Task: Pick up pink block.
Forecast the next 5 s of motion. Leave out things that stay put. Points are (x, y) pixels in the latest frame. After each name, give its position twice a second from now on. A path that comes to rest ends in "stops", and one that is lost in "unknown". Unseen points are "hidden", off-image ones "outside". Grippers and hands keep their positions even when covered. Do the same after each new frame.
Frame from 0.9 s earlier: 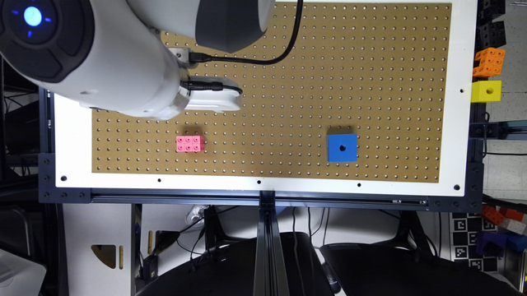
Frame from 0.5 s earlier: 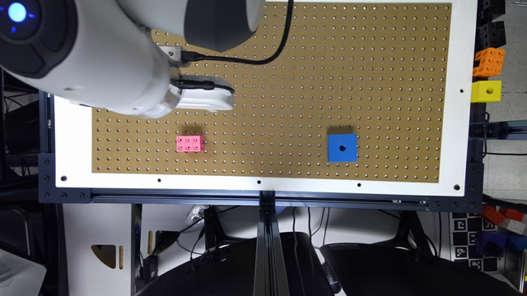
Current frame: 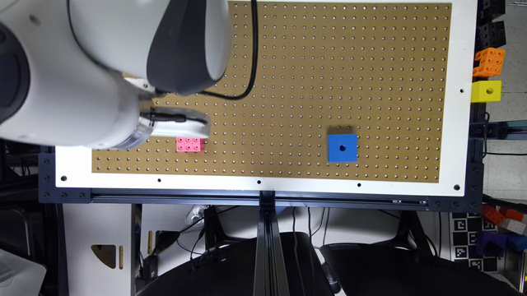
gripper: (167, 131) (166, 135) (175, 137) (183, 144) (188, 147) (188, 146) (191, 144) (193, 143) (193, 143) (190, 145) (179, 144)

